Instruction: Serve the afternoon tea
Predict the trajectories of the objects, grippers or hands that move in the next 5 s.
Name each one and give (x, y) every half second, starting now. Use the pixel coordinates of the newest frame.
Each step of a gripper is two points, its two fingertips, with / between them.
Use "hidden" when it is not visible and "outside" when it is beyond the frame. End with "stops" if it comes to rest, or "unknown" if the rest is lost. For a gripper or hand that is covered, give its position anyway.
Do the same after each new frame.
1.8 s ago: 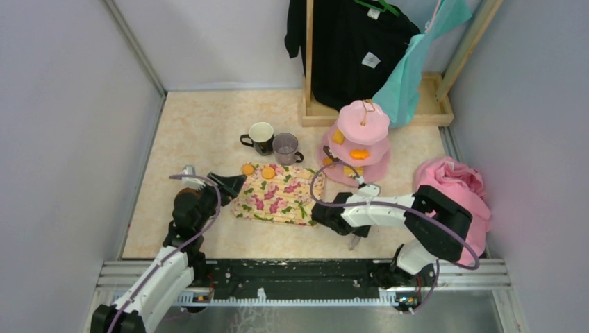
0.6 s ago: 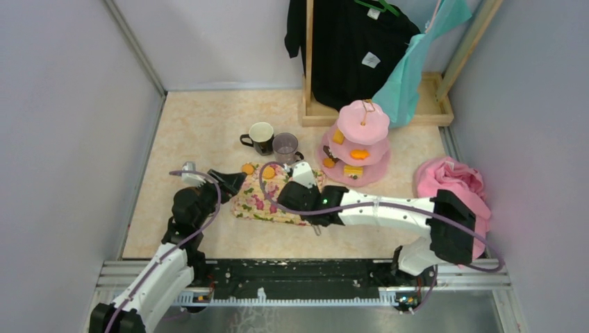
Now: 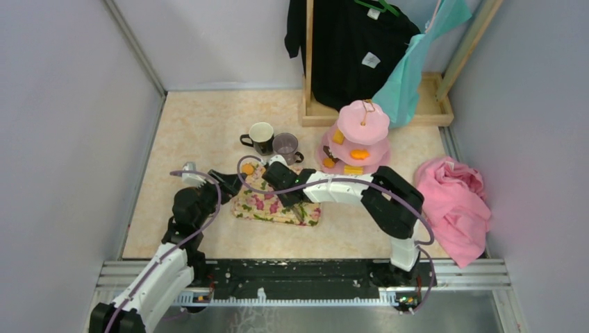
metal serving tongs: (287, 198) (285, 195) (286, 194) (287, 194) (284, 193) (277, 189) (274, 188) (275, 188) stops
robot's right gripper: (287, 199)/(289, 198) (279, 198)/(290, 192) (278, 194)/(289, 188) (282, 196)/(294, 190) (277, 195)/(288, 189) (270, 191)/(281, 184) (265, 187)/(277, 181) (262, 182)/(276, 175) (264, 187)/(286, 175) (273, 200)/(294, 187) (277, 195)/(284, 189)

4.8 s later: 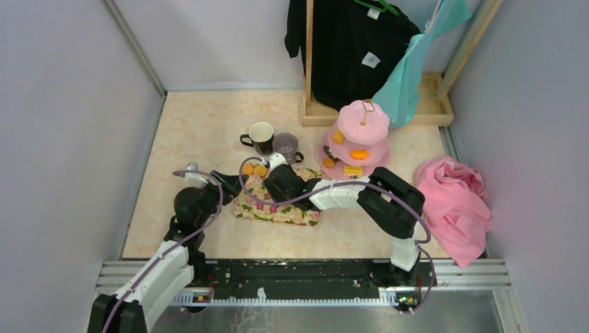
metal serving tongs: (279, 189) (279, 189) (279, 190) hidden hidden hidden (305, 204) (311, 196) (321, 181) (337, 168) (358, 161)
round orange biscuit: (260, 170) (260, 171) (261, 174) (266, 181) (271, 186) (278, 189) (282, 187) (290, 174) (302, 152) (322, 136) (349, 128)
robot's right gripper: (276, 196)/(287, 189) (277, 195)/(283, 190) (279, 199)/(285, 194) (283, 205)/(289, 201) (291, 211)/(297, 206) (297, 213)/(303, 208) (301, 210)/(308, 205) (307, 203)/(314, 199) (313, 183)/(321, 179) (327, 168)/(336, 165) (354, 162)/(364, 160)

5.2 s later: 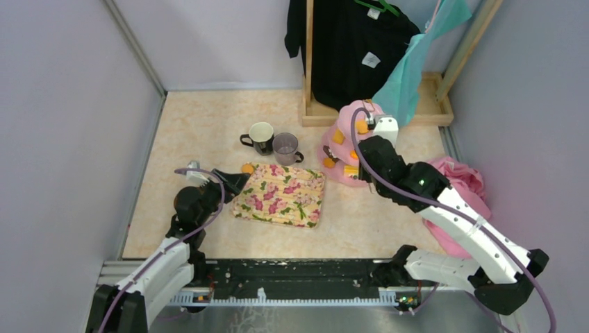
metal serving tongs: (367, 160) (377, 157) (377, 150) (376, 145) stops
round orange biscuit: (362, 126) (374, 126) (374, 120) stops
robot's right gripper: (365, 162)/(375, 162) (374, 159)/(384, 159) (375, 152)/(384, 152) (373, 146)/(381, 147) stops

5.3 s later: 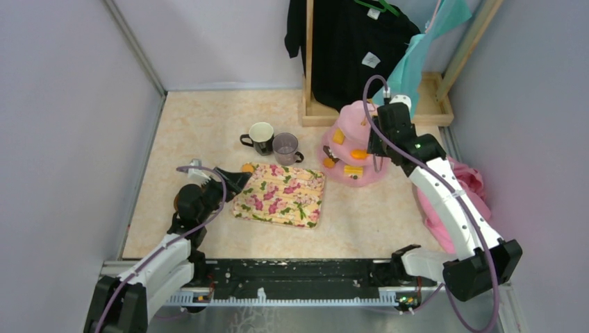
metal serving tongs: (376, 142) (376, 142) (378, 143) (379, 145) (373, 161) (386, 222) (391, 243) (390, 244) (387, 243) (387, 243) (376, 237)
robot's left gripper: (241, 180)/(250, 173) (241, 180)/(251, 173) (241, 180)/(251, 173) (241, 180)/(251, 173) (242, 180)/(251, 173) (242, 180)/(251, 173) (248, 179)/(258, 174) (277, 186)/(288, 190) stops
robot's right gripper: (373, 144)/(385, 145) (373, 144)/(385, 145) (374, 144)/(386, 146) (374, 147)/(387, 148) (374, 147)/(387, 148) (373, 149)/(386, 150) (364, 186)/(379, 191) (366, 214)/(376, 223) (367, 232)/(376, 241) (373, 239)/(374, 240) (367, 234)/(367, 235)

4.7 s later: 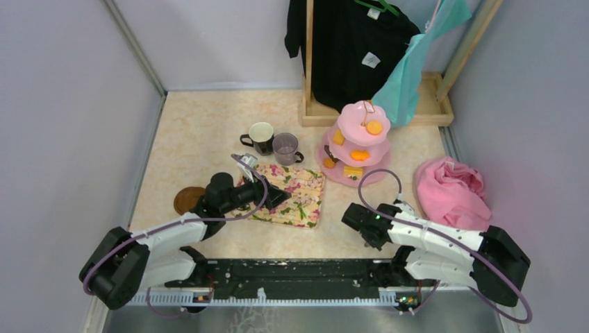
metal serving tongs: (387, 243) (370, 235) hidden hidden (269, 187) stops
robot's left gripper: (280, 188)/(291, 194) (274, 187)/(287, 191) (264, 187)/(279, 187) (247, 188)/(263, 182) (244, 193)/(259, 186) (244, 193)/(259, 186) (239, 192)/(254, 184) (231, 192)/(245, 183) stops
robot's right gripper: (372, 237)/(373, 237) (358, 235)/(358, 235) (303, 236)/(304, 236) (279, 215)/(279, 215) (274, 203)/(274, 203) (277, 197)/(278, 196) (278, 201)/(283, 195) (277, 178)/(289, 170) (269, 196)/(284, 181) (273, 195)/(282, 185) (269, 189)/(274, 182)

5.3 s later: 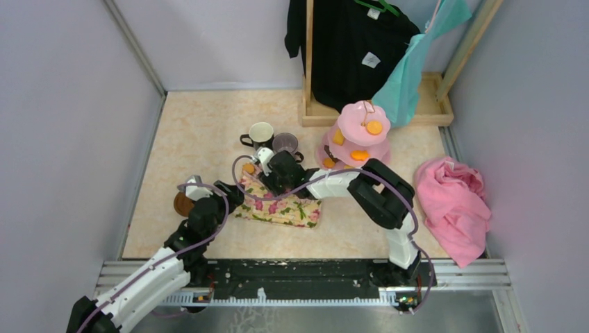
metal serving tongs: (266, 181) (267, 181) (274, 181) (292, 176) (320, 165) (338, 153) (352, 142) (357, 136) (356, 135) (358, 137) (360, 139)
round orange biscuit: (248, 168) (249, 168) (256, 168) (275, 157) (309, 139) (330, 127) (347, 117) hidden hidden hidden (355, 121)
robot's left gripper: (228, 195)/(242, 185) (228, 195)/(242, 185) (227, 194)/(242, 184) (226, 193)/(241, 183) (231, 191)/(248, 184) (235, 188)/(252, 182) stops
robot's right gripper: (267, 187)/(272, 181) (268, 186)/(272, 181) (274, 185)/(278, 181) (284, 184)/(290, 179) (317, 168)/(324, 165) (351, 152)/(359, 151) (356, 141)/(363, 140) stops

